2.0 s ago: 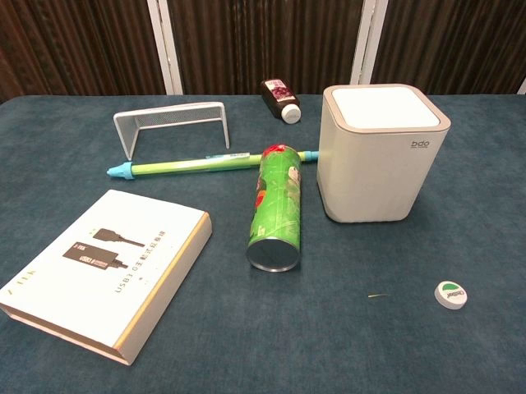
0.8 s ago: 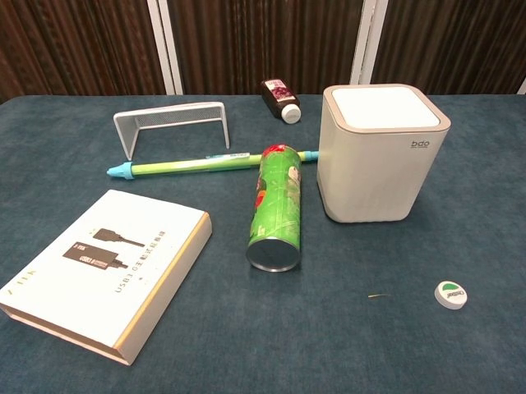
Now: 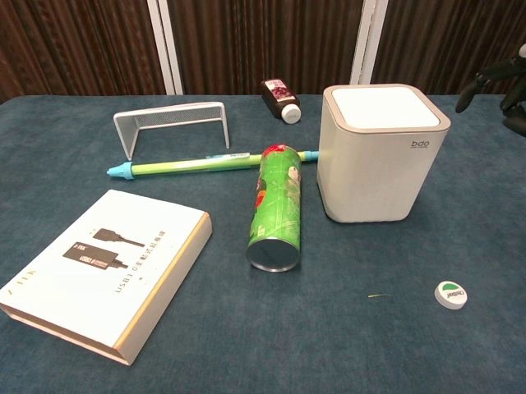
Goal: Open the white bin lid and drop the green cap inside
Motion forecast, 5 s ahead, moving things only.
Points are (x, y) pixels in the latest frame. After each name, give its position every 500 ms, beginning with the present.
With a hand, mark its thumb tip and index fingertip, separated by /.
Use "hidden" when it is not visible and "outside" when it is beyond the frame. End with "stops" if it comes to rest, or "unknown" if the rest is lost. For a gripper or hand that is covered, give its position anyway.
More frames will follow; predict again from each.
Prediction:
white bin lid: (385, 108) (385, 108) (384, 109) (383, 99) (379, 67) stops
robot hand: (505, 122)/(459, 110) (472, 128)/(428, 117) (452, 131)/(409, 118) (473, 112)/(432, 95) (524, 74)/(492, 37) (524, 177)/(484, 130) (524, 242)/(478, 193) (514, 273)/(467, 227) (493, 307)/(444, 261) (478, 314)/(430, 272) (476, 307)/(435, 270)

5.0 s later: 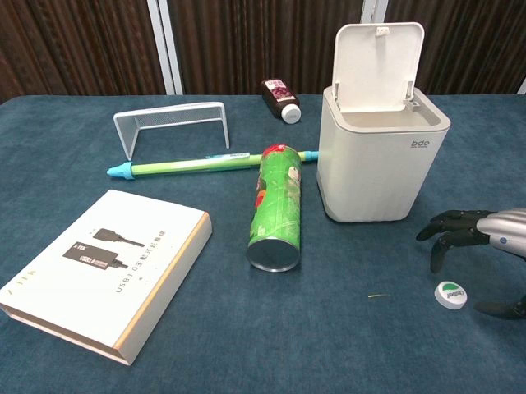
green and white bottle cap: (450, 295) (450, 295) (450, 295) (450, 295) (446, 294) (450, 291) (466, 219) (443, 119) (400, 100) hidden hidden
robot hand: (476, 307)/(435, 270) (473, 300)/(436, 272) (471, 302)/(436, 274) (467, 303)/(432, 276) (462, 303)/(428, 278) (464, 301)/(436, 281) (480, 231)/(455, 206) (455, 131)/(435, 105) (414, 102)/(393, 74) (442, 112)/(406, 31) (491, 112)/(455, 7)

